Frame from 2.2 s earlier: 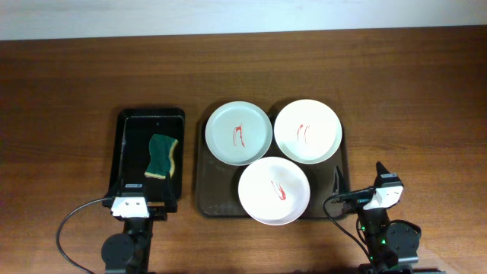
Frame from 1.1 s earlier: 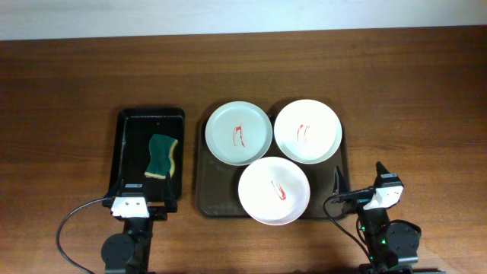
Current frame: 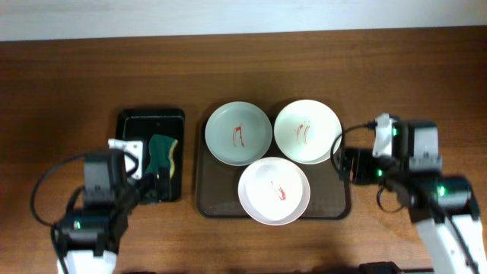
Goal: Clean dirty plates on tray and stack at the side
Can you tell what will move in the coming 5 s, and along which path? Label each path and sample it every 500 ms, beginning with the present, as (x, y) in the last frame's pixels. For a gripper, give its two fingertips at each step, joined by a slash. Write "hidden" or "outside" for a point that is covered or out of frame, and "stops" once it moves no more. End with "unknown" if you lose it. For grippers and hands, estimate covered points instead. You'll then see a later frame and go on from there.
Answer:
green and yellow sponge: (161, 157) (161, 158) (162, 161) (162, 163) (162, 163) (163, 165) (165, 168) (165, 168) (154, 123) (165, 139) (200, 165)
pale pink plate: (274, 190) (274, 190) (274, 190) (274, 190) (274, 190) (274, 190) (274, 190) (267, 190) (265, 183) stops
pale blue plate: (238, 133) (238, 133) (238, 133) (238, 133) (238, 133) (238, 133) (238, 133) (237, 131) (232, 126) stops
small black water tray: (148, 155) (148, 155) (148, 155) (148, 155) (148, 155) (150, 157) (151, 159) (151, 159) (151, 159) (155, 160) (160, 161)
robot's left gripper: (126, 174)/(168, 172) (144, 154)/(176, 151) (152, 165)/(173, 163) (165, 154)/(167, 154) (152, 161)/(171, 159) (167, 167)/(167, 167) (168, 168)/(168, 168) (168, 167)/(168, 167) (151, 125)/(151, 125) (169, 159)/(169, 159) (193, 150)/(193, 150)
robot's right gripper: (338, 155)/(378, 157) (326, 149)/(363, 150) (326, 149)/(363, 150) (326, 149)/(363, 150) (326, 149)/(363, 150) (326, 158)/(351, 158) (308, 186)/(314, 186) (299, 187)/(299, 187) (297, 182)/(297, 182) stops

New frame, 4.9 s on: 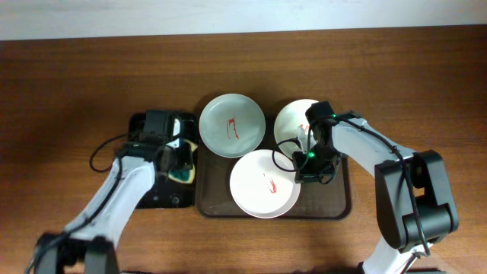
green and yellow sponge: (183, 162) (271, 177) (256, 175) (204, 162) (172, 161) (170, 168) (167, 170) (168, 169) (168, 170) (168, 170) (166, 150)
pale pink plate: (265, 183) (264, 181) (262, 181) (285, 162) (298, 137) (338, 132) (391, 140) (387, 149) stops
pale blue plate: (232, 126) (231, 123) (231, 120) (231, 119) (231, 119) (231, 119) (231, 119) (231, 119) (232, 136) (236, 156) (238, 161)
robot's left gripper: (183, 160)/(183, 160) (273, 174)/(273, 174) (246, 177)/(246, 177) (195, 156)/(195, 156) (158, 167)/(183, 162) (156, 175)/(183, 169) (171, 155)/(172, 155) (152, 168)/(183, 162) (152, 173)/(183, 167) (153, 172)/(183, 166) (171, 174)/(173, 173)
robot's right gripper: (297, 182)/(297, 182) (296, 181)/(296, 181) (293, 183)/(294, 183) (300, 179)/(301, 179) (331, 138)/(331, 138) (345, 125)/(345, 125) (425, 159)/(425, 160) (315, 121)/(334, 123) (254, 125)/(265, 124) (264, 163)/(275, 163) (271, 163)/(271, 163)

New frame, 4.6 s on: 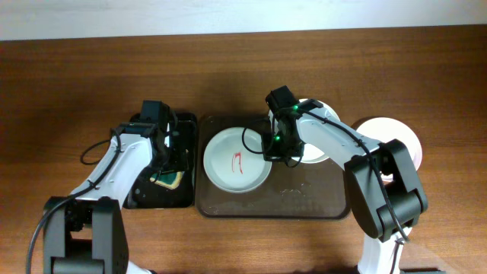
green and yellow sponge: (168, 170) (165, 143) (151, 114) (161, 143) (218, 161) (238, 164) (238, 169) (216, 157) (189, 155) (175, 164) (169, 164)
pale blue plate: (237, 160) (238, 162) (238, 163) (238, 163) (239, 163) (237, 166) (238, 169) stops
robot's left gripper: (156, 172)/(183, 167) (171, 173)/(171, 173) (145, 118)/(145, 118) (154, 148)/(154, 148) (232, 152)/(232, 152) (229, 170)/(229, 170) (219, 168)/(219, 168) (224, 175)/(224, 175) (179, 163)/(179, 163) (181, 158)/(182, 158) (171, 173)/(171, 173)

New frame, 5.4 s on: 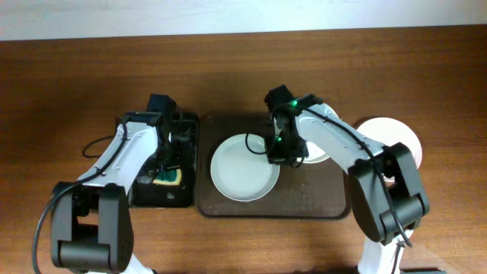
green and yellow sponge: (168, 167) (168, 167) (168, 167) (168, 167) (168, 167) (168, 167) (169, 166) (169, 165) (165, 153) hidden (151, 129)
pale blue plate: (245, 167) (250, 140) (275, 127) (388, 126) (387, 148) stops
cream white plate: (308, 131) (308, 131) (308, 131) (308, 131) (301, 136) (274, 157) (269, 153) (265, 149) (263, 150) (258, 160) (256, 163)
robot's left gripper: (150, 173)/(186, 166) (150, 172)/(186, 166) (150, 172)/(186, 165) (150, 172)/(186, 165) (150, 172)/(186, 165) (150, 172)/(186, 165) (150, 172)/(186, 165) (151, 168)/(186, 161) (168, 169)/(168, 169) (143, 124)/(143, 124) (142, 125)/(142, 125)
robot's right gripper: (278, 163)/(278, 163) (283, 137)/(283, 137) (312, 123)/(312, 123) (421, 154)/(421, 154) (333, 147)/(352, 153) (295, 164)/(298, 166) (292, 164)/(292, 164) (295, 158)/(295, 158) (295, 158)/(295, 158) (289, 163)/(289, 163) (289, 163)/(289, 163)

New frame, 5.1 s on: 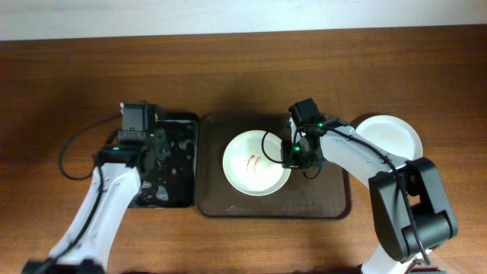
green and yellow sponge: (151, 129) (202, 157) (251, 156) (225, 146) (187, 149) (172, 159) (175, 159) (174, 162) stops
cream white plate: (256, 163) (256, 165) (254, 167) (260, 160) (279, 138) (308, 118) (324, 126) (334, 138) (342, 148) (343, 151) (346, 151)
robot's left gripper: (149, 141)/(149, 141) (243, 142)/(243, 142) (242, 168)/(242, 168) (247, 165)/(247, 165) (166, 144)/(166, 144) (166, 177)/(176, 175) (152, 144)/(182, 138) (172, 150)/(175, 149) (151, 172)/(186, 165) stops
robot's right gripper: (289, 163)/(289, 163) (289, 163)/(289, 163) (287, 165)/(287, 165) (287, 165)/(289, 165) (339, 128)/(339, 128) (333, 119)/(333, 119) (378, 130)/(382, 131) (389, 139)/(395, 143) (369, 146)/(376, 149) (410, 163)/(420, 169) (375, 144)/(387, 151)

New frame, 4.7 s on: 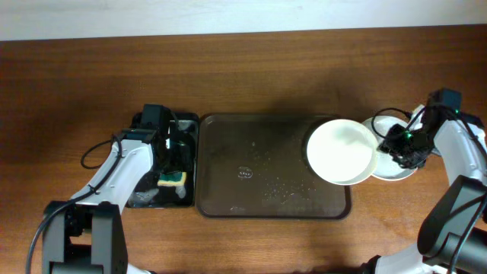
pale blue plate: (387, 148) (388, 148) (387, 148) (382, 136) (380, 132) stops
cream white plate: (343, 151) (348, 151) (382, 140) (379, 132) stops
robot's left gripper: (151, 172)/(186, 165) (151, 172)/(186, 165) (151, 171)/(186, 165) (151, 166)/(186, 160) (144, 171)/(182, 164) (134, 192)/(174, 185) (134, 193)/(174, 186) (134, 193)/(174, 187) (134, 193)/(174, 187) (132, 197)/(171, 191) (125, 175)/(166, 172)
robot's right gripper: (379, 149)/(393, 158) (377, 150)/(382, 152) (406, 165)/(406, 165) (392, 148)/(404, 160) (314, 154)/(348, 153) (341, 172)/(383, 167) (340, 174)/(382, 170) (344, 160)/(387, 153) (334, 169)/(372, 163) stops

